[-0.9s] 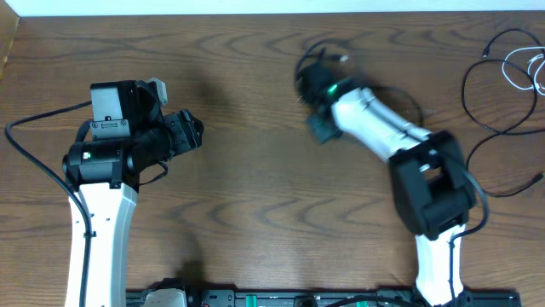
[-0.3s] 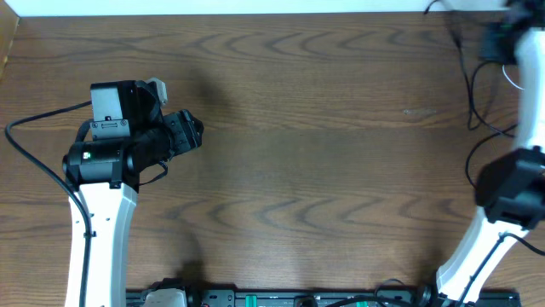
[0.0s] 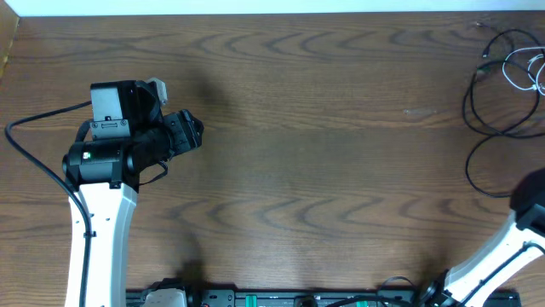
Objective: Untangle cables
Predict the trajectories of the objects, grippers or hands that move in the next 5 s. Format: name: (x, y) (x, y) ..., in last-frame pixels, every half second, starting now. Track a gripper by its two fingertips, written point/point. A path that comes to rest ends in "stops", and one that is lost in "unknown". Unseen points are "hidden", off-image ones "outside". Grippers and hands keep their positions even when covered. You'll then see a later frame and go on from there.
black USB cable: (509, 102) (514, 129) stops
robot's left gripper: (177, 134)/(201, 125) (177, 134)/(201, 125) (176, 129)/(201, 122) (173, 117)/(199, 110) (167, 127)/(208, 117) stops
robot's right gripper: outside outside (436, 35)/(478, 41) (366, 44)/(407, 39) (358, 53)/(402, 44) (388, 47)/(442, 34) (409, 70)/(469, 57) (404, 87)/(462, 72) (403, 137)/(458, 126) (396, 170)/(446, 161) (390, 176)/(437, 167)

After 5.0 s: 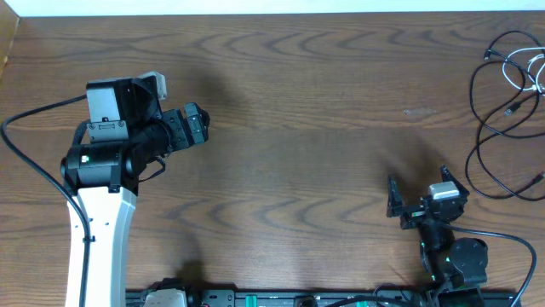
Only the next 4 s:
robot's left gripper: (167, 127)/(207, 117) (167, 127)/(207, 117) (167, 127)/(207, 117) (163, 128)/(205, 119) (146, 137)/(197, 145) (152, 171)/(198, 174) (147, 174)/(193, 174) stops

